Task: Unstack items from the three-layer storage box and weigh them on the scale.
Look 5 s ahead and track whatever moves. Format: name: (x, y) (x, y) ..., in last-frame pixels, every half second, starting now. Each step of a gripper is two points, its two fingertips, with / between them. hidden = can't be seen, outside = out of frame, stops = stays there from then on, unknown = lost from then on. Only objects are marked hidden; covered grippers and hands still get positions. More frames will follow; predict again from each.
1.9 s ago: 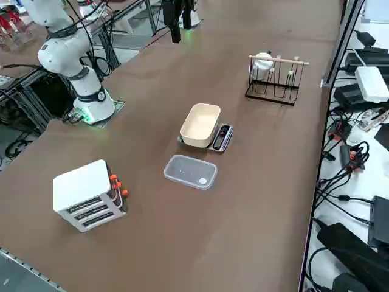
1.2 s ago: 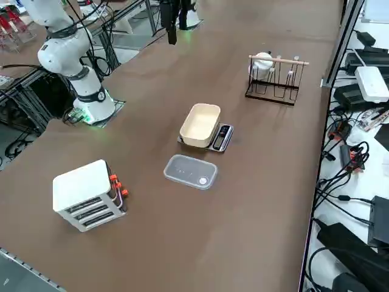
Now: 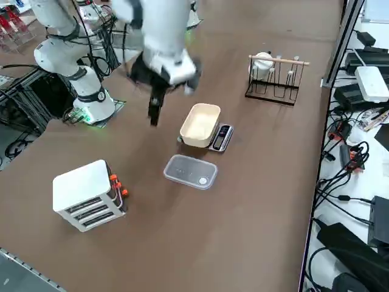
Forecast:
translucent drawer with orange knob: (91, 185) (91, 185) (91, 185) (91, 185) (91, 185) (91, 185) (91, 185) (91, 185) (98, 182) (111, 178) (123, 174)
orange toy lobster: hidden hidden hidden hidden hidden hidden hidden hidden hidden (116, 177) (126, 174)
gripper: (154, 125)/(159, 106) (135, 162)/(132, 143) (123, 179)/(120, 163) (119, 181)/(116, 167) (118, 185)/(116, 172) (116, 185)/(114, 175) (116, 182)/(115, 178) (116, 182)/(115, 179) (118, 181)/(118, 178) (137, 174)/(136, 171) (150, 170)/(149, 168)

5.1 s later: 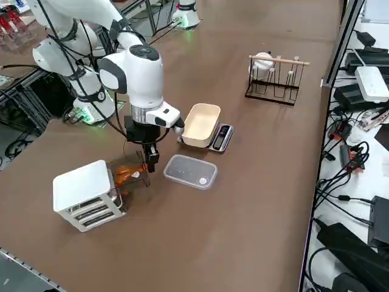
orange toy lobster: (129, 173) (129, 173) (129, 173) (129, 173) (129, 173) (130, 173) (131, 173) (133, 166) (136, 158) (151, 141) (176, 122)
gripper: (150, 170)/(150, 168) (153, 172)/(151, 164) (155, 158)/(151, 139) (133, 161)/(131, 141) (134, 175)/(132, 158) (136, 179)/(133, 163) (136, 182)/(134, 167) (135, 177)/(134, 169) (137, 168)/(137, 159) (156, 152)/(155, 143) (186, 122)/(188, 114)

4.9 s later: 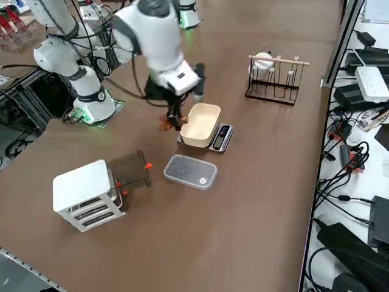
translucent drawer with orange knob: (126, 172) (126, 172) (126, 172) (126, 172) (126, 172) (125, 173) (119, 175) (113, 177) (106, 179) (97, 183) (94, 184)
orange toy lobster: (172, 122) (189, 121) (198, 125) (200, 129) stops
gripper: (179, 128)/(180, 121) (199, 122)/(201, 114) (202, 129)/(205, 118) (199, 130)/(204, 111) (172, 147)/(172, 137) (156, 153)/(156, 153) (151, 160)/(151, 160) (141, 167)/(141, 166) (130, 171)/(130, 170) (119, 172)/(119, 172) (113, 175)/(113, 174)

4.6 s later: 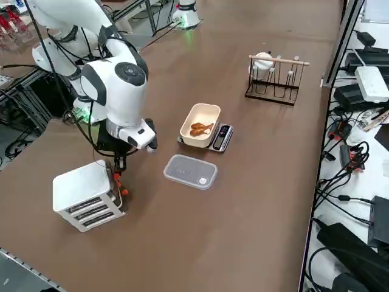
gripper: (117, 173)/(117, 172) (113, 175)/(113, 174) (118, 173)/(118, 172) (141, 176)/(140, 164) (135, 188)/(132, 171) (126, 190)/(125, 178) (123, 191)/(121, 181) (120, 192)/(119, 182) (121, 192)/(119, 184) (120, 190)/(120, 187) (120, 190)/(120, 187)

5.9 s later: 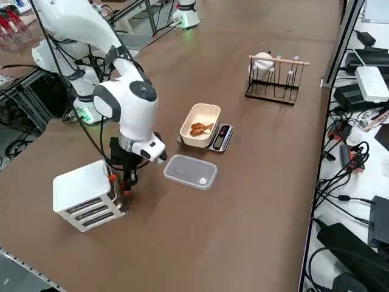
translucent drawer with orange knob: (102, 191) (118, 185) (127, 182) (129, 181) stops
gripper: (126, 188)/(126, 185) (142, 182)/(142, 179) (153, 178)/(152, 176) (162, 178)/(159, 167) (158, 177)/(154, 158) (132, 184)/(130, 167) (133, 183)/(132, 171) (133, 185)/(132, 174) (139, 185)/(139, 173) (141, 188)/(140, 175) (140, 188)/(140, 175)

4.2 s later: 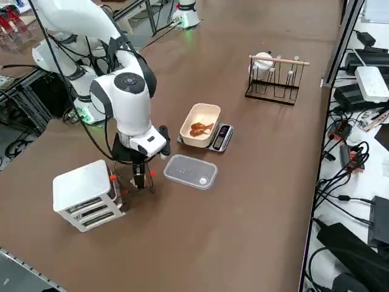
beige toy seashell: (139, 181) (138, 181) (138, 181) (137, 181) (137, 182) (136, 183) (141, 174) (147, 163) (153, 151) (176, 127) (191, 115)
gripper: (140, 187)/(140, 175) (141, 188)/(141, 175) (140, 187)/(139, 174) (139, 187)/(139, 173) (140, 190)/(140, 173) (139, 191)/(139, 175) (138, 190)/(138, 177) (141, 185)/(142, 173) (154, 163)/(154, 151) (180, 130)/(181, 119) (200, 120)/(204, 111)

